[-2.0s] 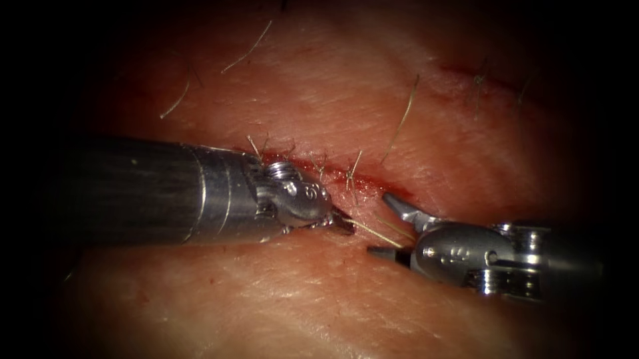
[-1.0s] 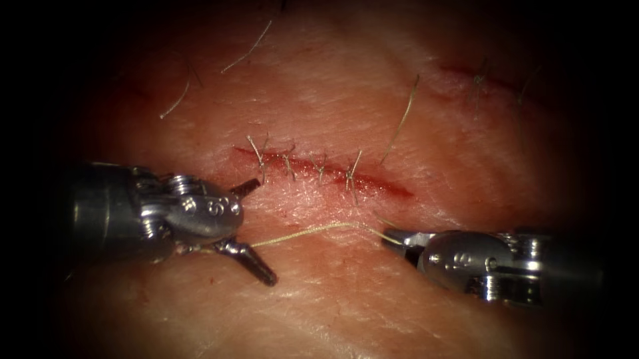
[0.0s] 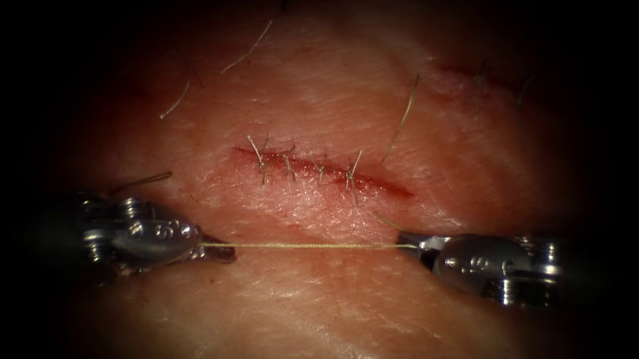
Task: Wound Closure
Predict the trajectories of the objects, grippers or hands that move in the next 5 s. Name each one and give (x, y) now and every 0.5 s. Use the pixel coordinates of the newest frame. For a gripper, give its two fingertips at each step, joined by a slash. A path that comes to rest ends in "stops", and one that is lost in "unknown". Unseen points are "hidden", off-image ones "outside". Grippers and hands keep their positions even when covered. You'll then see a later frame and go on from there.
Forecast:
curved suture needle: (76, 255) (76, 255) (76, 255) (77, 255) (84, 255) (87, 256) (90, 259) stops
pale suture thread: (307, 243) (308, 236) (309, 227) (315, 212) (327, 181) (341, 152) (349, 166) (353, 174) (365, 196) (351, 201) (331, 193)
left gripper: (235, 252)/(234, 258) (246, 231)/(245, 237) (257, 218)/(256, 224) (284, 203)/(283, 213) (336, 174)/(334, 183) (367, 125)/(366, 133) (379, 160)/(377, 167) (383, 171)/(381, 177) (389, 209)/(388, 217) (379, 225)/(378, 233) (366, 206)/(364, 213)
right gripper: (399, 235)/(396, 244) (412, 220)/(400, 274) (417, 226)/(403, 283) (437, 204)/(424, 256) (447, 175)/(446, 184) (369, 201)/(369, 209) (362, 197)/(362, 206) (361, 169)/(358, 177) (375, 137)/(371, 147) (351, 153)/(347, 162) (334, 188)/(332, 196)

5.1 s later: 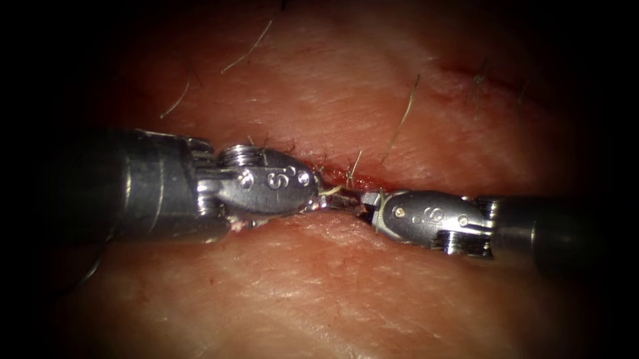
pale suture thread: (326, 191) (313, 184) (329, 172) (333, 168) (343, 169) (350, 169) (355, 168) (353, 163) (347, 171) (345, 177) (347, 178)
left gripper: (363, 202)/(361, 209) (326, 191)/(323, 198) (354, 168)/(351, 175) (359, 149)/(356, 156) (388, 150)/(385, 157) (396, 151)/(394, 158) (400, 152)/(398, 159) (390, 160)/(388, 167) (379, 181)/(377, 187) (374, 192)/(372, 198) (376, 194)/(374, 200)
right gripper: (330, 194)/(329, 202) (324, 201)/(323, 209) (316, 217)/(316, 225) (313, 222)/(313, 230) (318, 216)/(316, 225) (326, 195)/(316, 230) (339, 176)/(322, 231) (369, 164)/(351, 213) (394, 148)/(374, 186) (404, 139)/(382, 171) (407, 137)/(382, 165)

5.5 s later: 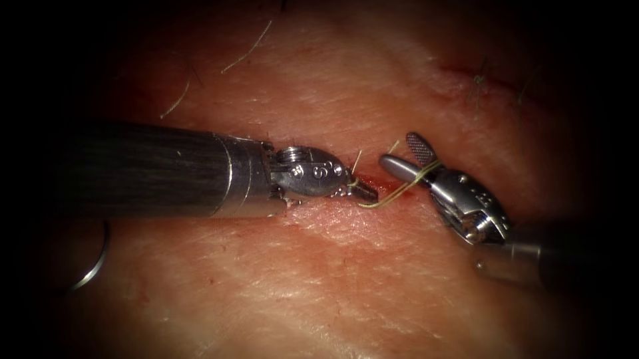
curved suture needle: (96, 250) (96, 250) (95, 251) (97, 249) (105, 240) (131, 215) (165, 183) (181, 162) (185, 151) (189, 156) (193, 160)
pale suture thread: (348, 178) (346, 178) (336, 162) (324, 136) (310, 99) (322, 87) (347, 92) (355, 102) (352, 105) (340, 104) (328, 104)
left gripper: (377, 195)/(375, 201) (377, 195)/(375, 201) (369, 170)/(367, 177) (369, 128)/(367, 135) (384, 64)/(381, 71) outside outside outside outside outside (356, 61)/(354, 69)
right gripper: (410, 135)/(381, 160) (382, 136)/(358, 161) (378, 151)/(365, 165) (376, 171)/(371, 177) (372, 193)/(367, 200) (364, 219)/(359, 226) (355, 246)/(350, 254) (349, 268)/(344, 276) (346, 273)/(340, 285) (356, 268)/(345, 300) (366, 263)/(350, 314)

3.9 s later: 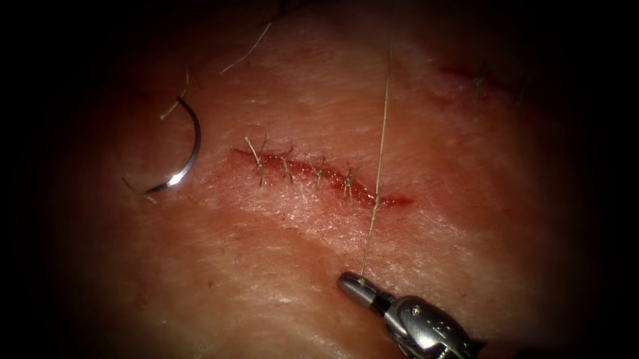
curved suture needle: (185, 151) (188, 155) (192, 159) (190, 158) (185, 160) (194, 172) (209, 180) (205, 182) (195, 184) (179, 192) (167, 198)
pale suture thread: (354, 105) (342, 104) (330, 104) (318, 106) (307, 120) (306, 137) (315, 150) (314, 165) (317, 165) (321, 163) (325, 162)
left gripper: outside outside (356, 61)/(354, 69) (336, 65)/(333, 73) (309, 86)/(306, 94) (313, 140)/(311, 148) (322, 195)/(322, 205) (321, 217)/(321, 226) (327, 208)/(327, 216) (335, 188)/(333, 195) (342, 171)/(340, 177)
right gripper: (344, 274)/(339, 282) (354, 269)/(344, 297) (364, 264)/(349, 311) (333, 207)/(315, 257) (297, 142)/(276, 182) (302, 112)/(281, 138) (326, 94)/(314, 111) (341, 82)/(329, 97) (352, 86)/(344, 104) (349, 118)/(349, 145) (347, 151)/(355, 184)

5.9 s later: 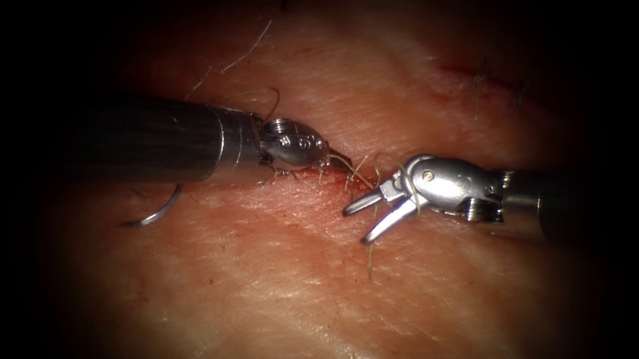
curved suture needle: (168, 197) (166, 196) (163, 193) (162, 181) (156, 187) (140, 200) (132, 208) (133, 208) (136, 202) (145, 178) (157, 161)
pale suture thread: (332, 163) (332, 169) (331, 174) (319, 179) (289, 192) (276, 241) (264, 279) (267, 285) (263, 281) (267, 241) (282, 181)
left gripper: (352, 165)/(350, 171) (352, 172)/(350, 178) (350, 179)/(348, 185) (341, 195)/(339, 202) (315, 253)/(315, 262) outside outside outside outside (273, 260)/(273, 273) (309, 199)/(309, 213)
right gripper: (345, 212)/(364, 241) (353, 241)/(384, 276) (346, 255)/(382, 290) (358, 270)/(370, 281) (377, 208)/(382, 214) (386, 166)/(390, 173) (391, 145)/(394, 152) (397, 135)/(400, 142) (397, 144)/(398, 152) (443, 104)/(432, 141) (375, 101)/(359, 146)

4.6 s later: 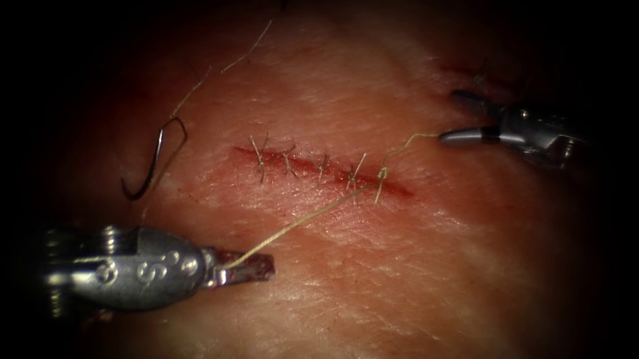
curved suture needle: (147, 174) (160, 158) (173, 161) (174, 160) (188, 159) (205, 158) stops
pale suture thread: (268, 232) (286, 169) (362, 106) (362, 136) (353, 146) (341, 151) (339, 151) (336, 151) (332, 152) (333, 154) (324, 151)
left gripper: (273, 260)/(273, 273) (318, 183)/(318, 197) (373, 111)/(372, 120) (386, 146)/(384, 154) (390, 176)/(388, 183) (392, 205)/(390, 211) (392, 208)/(390, 214) (389, 209)/(387, 216) (382, 209)/(380, 216) (380, 212)/(378, 219) (358, 192)/(357, 199)
right gripper: (453, 95)/(439, 138) (355, 103)/(338, 148) (362, 138)/(347, 188) (384, 138)/(368, 191) (415, 130)/(392, 168) (448, 121)/(417, 139) (440, 115)/(409, 128) (415, 116)/(386, 128) (379, 133)/(351, 150) (375, 130)/(349, 147) (369, 147)/(360, 157)

